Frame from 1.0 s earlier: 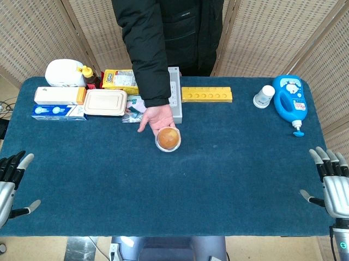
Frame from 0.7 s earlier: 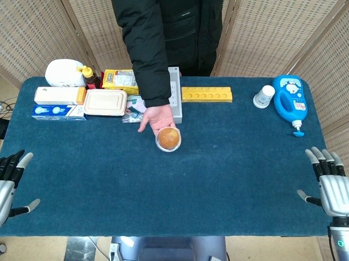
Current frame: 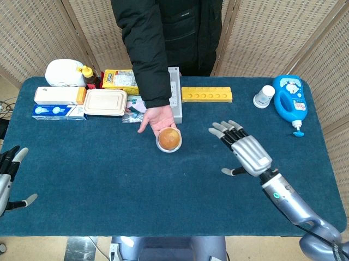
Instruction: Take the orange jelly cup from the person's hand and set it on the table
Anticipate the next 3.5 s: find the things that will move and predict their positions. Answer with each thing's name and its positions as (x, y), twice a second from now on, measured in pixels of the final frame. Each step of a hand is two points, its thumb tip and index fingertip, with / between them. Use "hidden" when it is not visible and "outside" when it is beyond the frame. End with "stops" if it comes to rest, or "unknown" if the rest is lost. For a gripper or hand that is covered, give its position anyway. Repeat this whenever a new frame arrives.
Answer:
orange jelly cup: (169, 140) (171, 139) (172, 138) (172, 134) (191, 138) (207, 151) (208, 158) (207, 160)
right robot hand: (222, 170)/(209, 129) (184, 162)/(167, 125) (175, 153)/(163, 125) (173, 146)/(165, 121) (192, 150)/(183, 126) (208, 162)/(198, 141) (212, 169)/(200, 142) (235, 174)/(226, 139)

